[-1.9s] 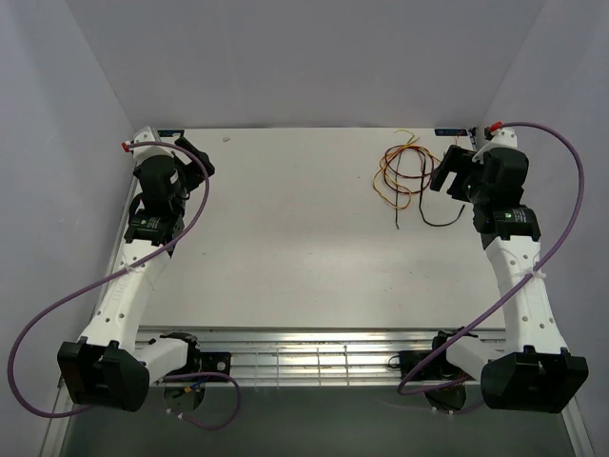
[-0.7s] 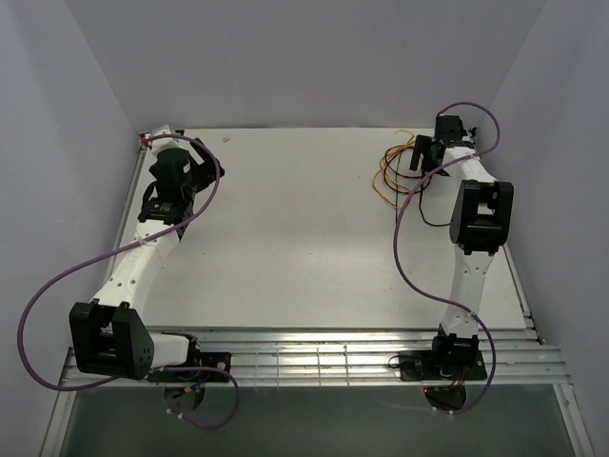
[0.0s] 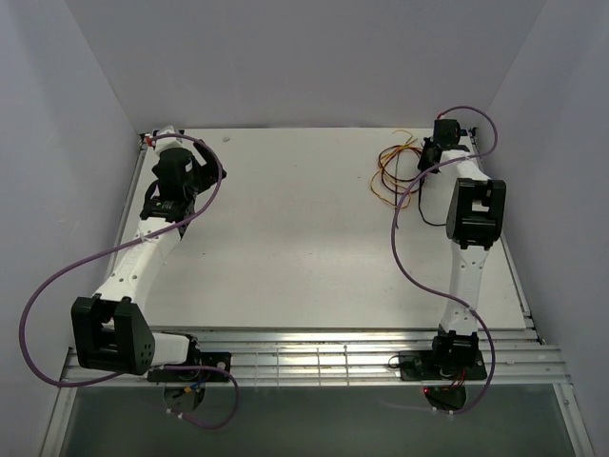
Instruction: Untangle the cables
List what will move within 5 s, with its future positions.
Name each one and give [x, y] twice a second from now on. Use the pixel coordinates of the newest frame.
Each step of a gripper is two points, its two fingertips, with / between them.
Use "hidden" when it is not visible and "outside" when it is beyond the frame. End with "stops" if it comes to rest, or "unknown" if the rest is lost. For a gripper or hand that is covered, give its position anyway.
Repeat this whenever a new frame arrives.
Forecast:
yellow wire: [397, 169] [339, 201] [314, 221] [310, 227] [310, 228] [312, 227] [313, 224] [310, 213] [317, 174] [316, 202] [316, 215]
red wire: [398, 169] [342, 203] [317, 223] [313, 229] [313, 229] [314, 229] [314, 226] [312, 213] [321, 170] [320, 202] [319, 216]
twisted red and black wire: [401, 169] [341, 202] [315, 220] [310, 225] [310, 226] [311, 226] [311, 226] [313, 225] [308, 229] stops
flat black cable: [418, 192] [375, 208] [352, 217] [348, 220] stops
robot's left gripper: [191, 178]/[218, 163] [193, 177]/[220, 163] [218, 191]/[242, 179] [243, 211]/[268, 203] [271, 214]/[297, 214] [286, 215]/[296, 217] [292, 212]/[292, 212] [303, 168]/[303, 168] [303, 112]/[303, 112] [299, 180]/[299, 180] [300, 189]/[300, 189]
robot's right gripper: [422, 170]/[423, 170] [359, 186]/[360, 186] [323, 202]/[323, 201] [321, 213]/[342, 207] [332, 204]/[357, 197] [338, 213]/[363, 208] [339, 214]/[364, 209] [341, 209]/[367, 203] [352, 194]/[380, 192] [373, 186]/[398, 191] [350, 180]/[372, 191]

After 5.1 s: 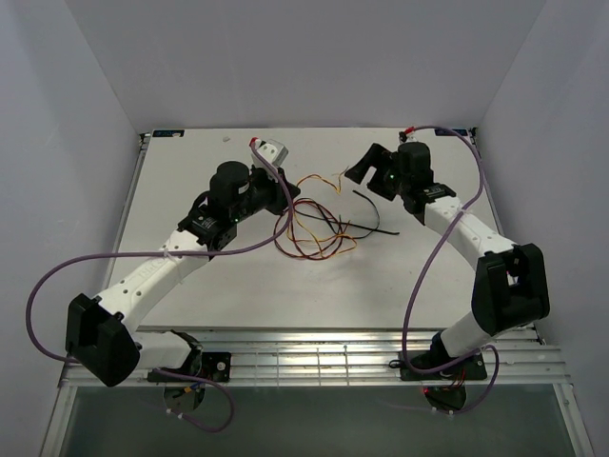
yellow wire: [316, 215] [316, 215] [317, 216] [318, 218] [321, 226] stops
red wire: [319, 216] [319, 216] [320, 217] [321, 219] [324, 227] [327, 225] [326, 228] [326, 228] [326, 228] [326, 228] [332, 223]
robot's left gripper: [300, 189]/[300, 189] [303, 192]/[303, 192] [304, 193]/[304, 193] [305, 196]/[305, 196] [297, 197]/[316, 215] [300, 184]/[323, 201] [322, 159]/[342, 175] [331, 156]/[346, 164] [338, 158]/[343, 161] [338, 165]/[338, 165] [305, 161]/[305, 161]
robot's right gripper: [347, 174]/[368, 185] [345, 162]/[368, 176] [342, 162]/[356, 170] [346, 165]/[349, 167] [342, 154]/[343, 154] [336, 132]/[336, 132] [332, 144]/[333, 144] [334, 145]/[334, 145] [334, 147]/[334, 146] [336, 148]/[337, 148] [383, 138]/[383, 138]

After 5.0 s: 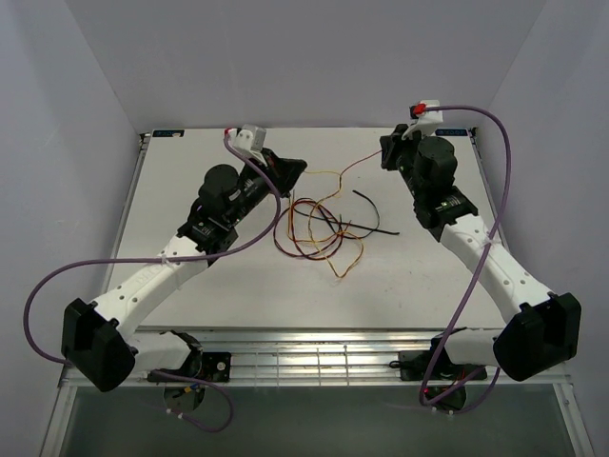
yellow wire: [321, 225] [305, 189] [300, 160] [296, 120] [291, 93] [289, 104] [299, 156] [324, 222] [327, 220] [323, 222] [319, 226]
red wire: [332, 223] [336, 193] [339, 181] [368, 154] [384, 131] [393, 135] [384, 179] [358, 242] [356, 246] [351, 251] [346, 255]
twisted red and black wire: [307, 229] [307, 229] [308, 227] [310, 222] [313, 218] [316, 219] [318, 226] [320, 234] stops
robot's left gripper: [304, 161]/[304, 161] [237, 110]/[237, 110] [214, 65]/[214, 65] [183, 15]/[183, 15] outside outside [215, 101]/[215, 101] [262, 165]/[262, 165] [273, 138]/[273, 138] stops
robot's right gripper: [383, 138]/[383, 138] [438, 137]/[439, 137] [448, 149]/[448, 149] [508, 122]/[509, 122] [532, 117]/[533, 117] [576, 68]/[577, 68] [458, 152]/[459, 151] [414, 215]/[423, 217] [381, 193]/[406, 177] [353, 222]/[362, 194] [340, 262]/[343, 233]

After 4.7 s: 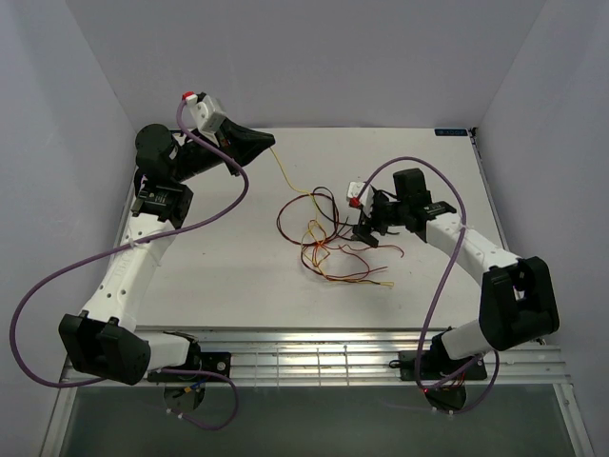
yellow wire: [319, 226] [319, 226] [319, 223] [331, 228] [341, 233] [340, 232] [335, 219] [327, 196] [313, 156] [260, 139] [273, 141]
red wire: [346, 255] [346, 254] [346, 249] [351, 234] [353, 226] [353, 225] [356, 215] [369, 193] [399, 148] [403, 142] [425, 146]
twisted red and black wire: [319, 236] [319, 236] [319, 236] [319, 232] [320, 230] [321, 230] [321, 227] [323, 226] [328, 230] [334, 233] [334, 233]
robot's left gripper: [274, 138]/[274, 138] [275, 138]/[275, 138] [270, 136]/[270, 136] [220, 171]/[239, 167] [250, 201]/[267, 192] [302, 210]/[313, 198] [318, 196]/[318, 196] [284, 140]/[284, 140] [229, 120]/[229, 120] [182, 123]/[182, 123] [152, 133]/[152, 133]
robot's right gripper: [351, 238]/[357, 210] [335, 263]/[337, 234] [333, 236]/[333, 235] [349, 185]/[350, 185] [351, 183]/[352, 182] [348, 188]/[348, 187] [344, 187]/[344, 187] [425, 135]/[426, 134] [485, 115]/[485, 115] [513, 124]/[514, 124] [534, 135]/[534, 136]

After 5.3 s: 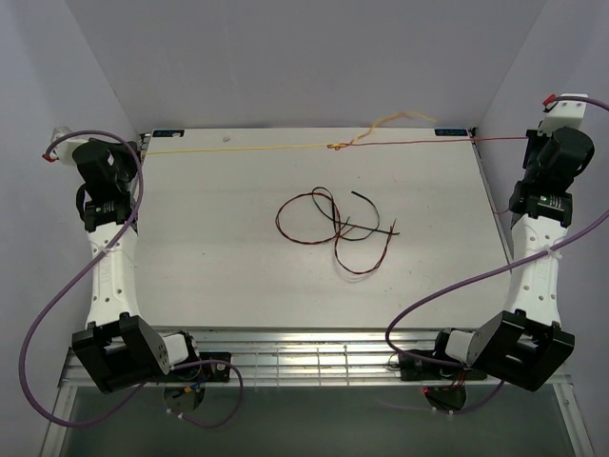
yellow wire: [281, 142] [243, 164] [254, 192] [282, 221] [289, 224] [289, 223] [288, 223] [286, 223] [294, 224] [294, 218] [293, 218]
red wire: [439, 149] [425, 165] [406, 164] [388, 160] [388, 149] [388, 146] [388, 142] [388, 146] [381, 197] [366, 210] [365, 204]
robot's left gripper: [129, 143]/[129, 143] [126, 147]/[126, 147] [172, 188]/[173, 186] [203, 220]/[218, 201] [287, 206]/[310, 216] [327, 206]/[348, 221] [333, 202]/[343, 208] [326, 210]/[326, 210] [321, 214]/[321, 214] [317, 195]/[317, 195] [316, 196]/[316, 196]
robot's right gripper: [551, 144]/[552, 144] [542, 145]/[543, 145] [460, 116]/[461, 116] [419, 95]/[419, 94] [414, 79]/[415, 78] [414, 76]/[415, 75] [419, 69]/[419, 69] [434, 66]/[435, 66] [415, 174]/[416, 174] [378, 226]/[401, 212] [358, 224]/[373, 196]

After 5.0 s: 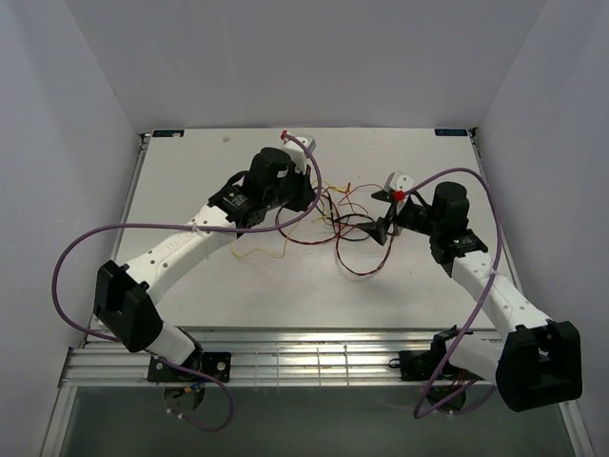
yellow wire: [293, 218] [286, 210] [276, 199] [274, 206] [286, 231] [308, 235] [306, 199] [294, 194] [310, 205] [303, 201] [294, 202]
red wire: [365, 204] [368, 194] [372, 182] [385, 168] [393, 161] [385, 168] [377, 176] [374, 185] [393, 194] [410, 194] [407, 196]
twisted red and black wire: [334, 233] [334, 234] [334, 235] [334, 236] [336, 236] [339, 240] [341, 247] stops
flat black cable: [348, 222] [347, 222] [344, 223] [343, 223] [343, 224] [343, 227] [341, 231] stops
robot's left gripper: [316, 196]/[316, 196] [315, 195]/[315, 195] [279, 170]/[279, 170] [260, 150]/[260, 150] [333, 220]/[333, 220] [353, 224]/[353, 224] [237, 100]/[237, 100] [267, 162]/[267, 162] [280, 186]/[280, 186] [268, 187]/[268, 187] [268, 191]/[268, 191]
robot's right gripper: [356, 223]/[370, 196] [337, 199]/[338, 199] [402, 163]/[403, 163] [432, 144]/[432, 144] [406, 97]/[407, 97] [401, 126]/[402, 125] [417, 144]/[418, 144] [413, 166]/[414, 166] [429, 161]/[430, 161] [481, 178]/[482, 178] [451, 190]/[470, 190]

